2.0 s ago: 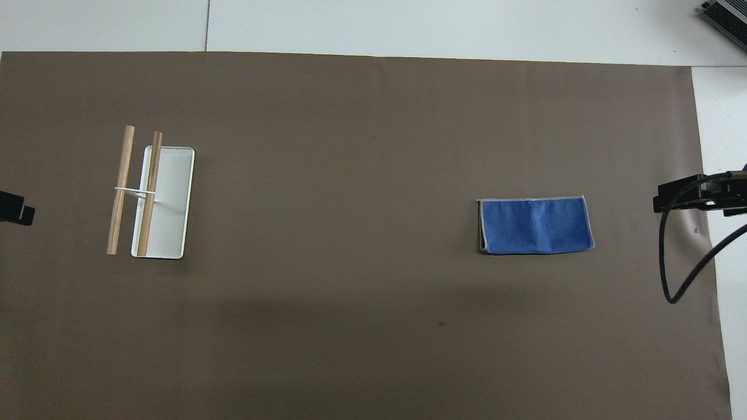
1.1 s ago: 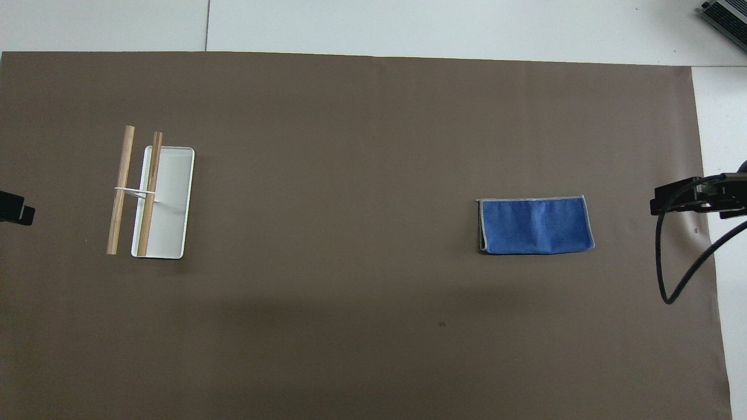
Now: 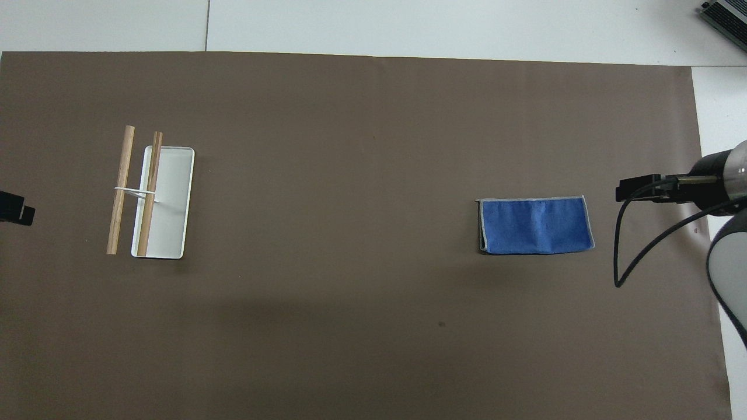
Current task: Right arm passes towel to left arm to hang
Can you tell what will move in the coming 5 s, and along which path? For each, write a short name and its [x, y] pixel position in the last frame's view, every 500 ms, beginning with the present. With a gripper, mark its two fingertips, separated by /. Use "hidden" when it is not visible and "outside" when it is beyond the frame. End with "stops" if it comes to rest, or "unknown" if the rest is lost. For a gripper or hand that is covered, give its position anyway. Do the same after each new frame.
robot's right gripper: [675, 196]/[618, 194] [603, 193]/[556, 194] [572, 195]/[530, 198] [562, 208]/[522, 213] [554, 213]/[520, 218] [534, 213]/[531, 213] [536, 202]/[536, 202] [541, 206]/[527, 207] [556, 216]/[516, 221] [556, 219]/[520, 223] [541, 220]/[531, 221]

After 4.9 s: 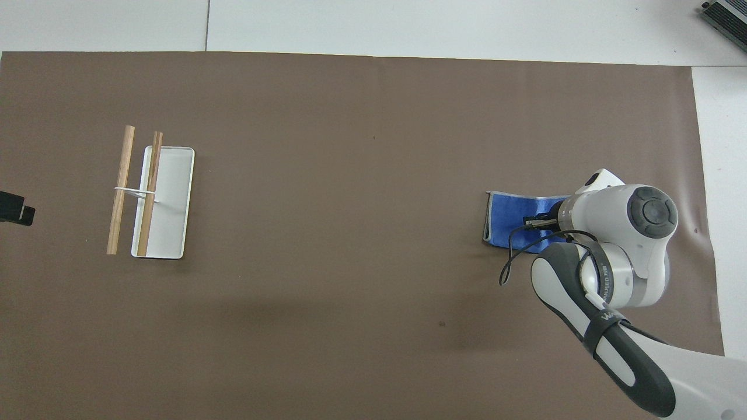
blue towel: [537, 222] [524, 211] [494, 194] [430, 176] [372, 180] [352, 189] [320, 191] [308, 188] stops
robot's left gripper: [26, 217]/outside [26, 217]/outside [26, 217]/outside [40, 215]/outside [131, 186]/[78, 211] [196, 175]/[169, 224] [247, 169]/[238, 226] [275, 180]/[269, 234] [281, 174]/[279, 216] [282, 163]/[281, 190] [280, 170]/[280, 171]
robot's right gripper: [546, 220]/[526, 222] [535, 216]/[533, 216] [501, 191]/[499, 191] [446, 174]/[444, 174] [386, 180]/[385, 179] [369, 186]/[367, 186] [334, 191]/[333, 190] [317, 188]/[316, 188] [313, 183]/[312, 182] [317, 179]/[316, 178] [318, 179]/[317, 179]

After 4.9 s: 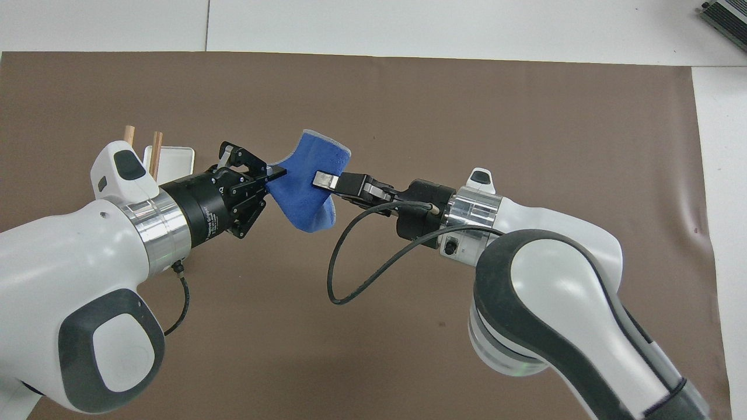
blue towel: [308, 181] [310, 196] [261, 183] [220, 175] [187, 175] [158, 177] [137, 180] [127, 183] [128, 187] [131, 189] [142, 189]
robot's left gripper: [280, 170]/[280, 171] [278, 169]/[278, 170] [245, 156]/[245, 158] [197, 145]/[197, 146] [157, 145]/[158, 146] [116, 147]/[116, 148] [80, 152]/[81, 153] [68, 164]/[69, 165] [65, 171]/[66, 172] [48, 164]/[74, 191] [15, 154]/[55, 196]
robot's right gripper: [317, 179]/[317, 179] [340, 169]/[328, 160] [389, 168]/[359, 154] [463, 147]/[429, 139] [521, 149]/[480, 160] [566, 157]/[518, 173] [647, 169]/[588, 176] [695, 185]/[632, 184] [696, 189]/[635, 186] [704, 195]/[642, 191] [712, 196]/[650, 192]

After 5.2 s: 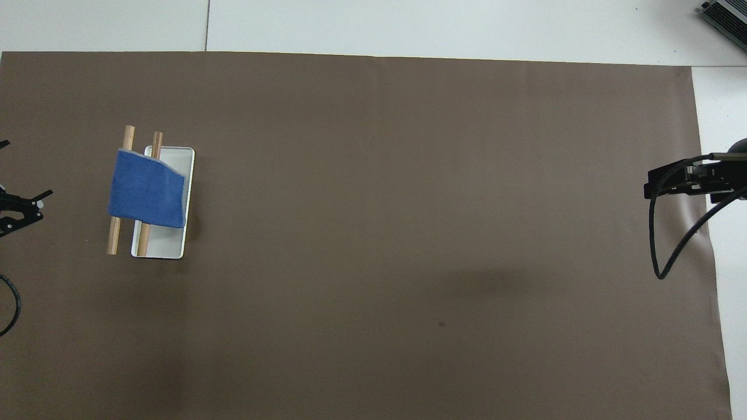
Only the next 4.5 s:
robot's left gripper: [3, 146]/[44, 191] [17, 130]/[42, 186] [118, 120]/[111, 175] [145, 135]/[96, 159] [122, 145]/[60, 144] [72, 151]/[0, 147] [65, 197]/outside [60, 218]/outside [63, 211]/outside [66, 211]/outside

